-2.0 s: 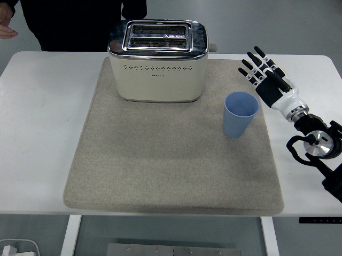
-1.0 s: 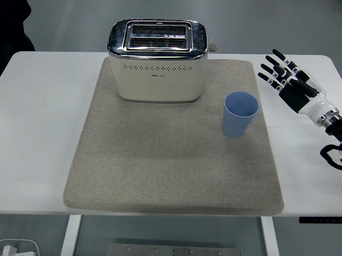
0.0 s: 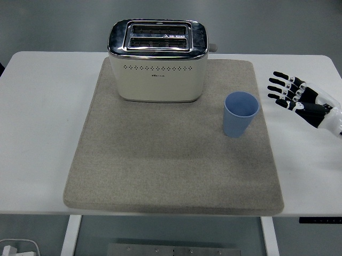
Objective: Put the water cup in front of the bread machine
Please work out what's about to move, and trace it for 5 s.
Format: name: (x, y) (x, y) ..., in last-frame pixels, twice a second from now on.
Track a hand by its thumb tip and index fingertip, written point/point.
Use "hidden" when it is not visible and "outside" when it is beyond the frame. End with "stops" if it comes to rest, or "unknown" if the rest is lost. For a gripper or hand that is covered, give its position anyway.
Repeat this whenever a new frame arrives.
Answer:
blue plastic cup: (240, 114) (240, 114) (240, 114) (240, 114) (240, 114) (240, 114) (240, 114) (240, 114) (239, 114) (226, 113) (201, 113)
right robot hand: (276, 101)/(274, 73) (273, 113)/(272, 82) (261, 125)/(261, 92) (252, 126)/(253, 92) (245, 124)/(247, 91) (242, 125)/(243, 91) (238, 124)/(240, 91) (235, 124)/(236, 91) (234, 122)/(235, 95) (220, 121)/(222, 95) (196, 122)/(197, 93)

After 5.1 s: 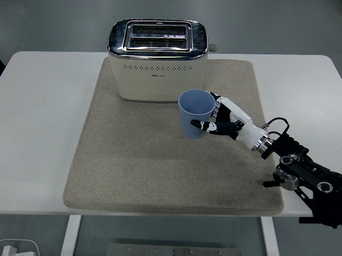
blue plastic cup: (196, 113) (176, 112) (157, 111) (152, 110) (156, 111) (157, 113) (157, 113) (156, 114) (159, 115) stops
right robot hand: (191, 122)/(192, 93) (171, 122)/(172, 91) (152, 123)/(153, 90) (148, 121)/(148, 89) (152, 121)/(152, 91) (152, 123)/(153, 92) (153, 124)/(153, 93) (151, 127)/(151, 94) (151, 128)/(150, 91) stops

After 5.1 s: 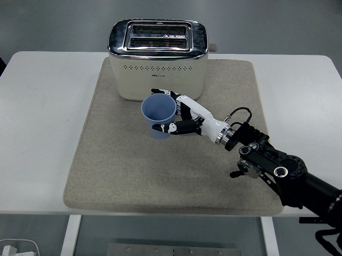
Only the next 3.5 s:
right robot hand: (152, 127)/(152, 90) (157, 126)/(156, 91) (165, 124)/(164, 90) (188, 118)/(188, 85) (223, 103)/(226, 74) (241, 91)/(238, 67) (256, 82)/(243, 58) (260, 74)/(247, 51)

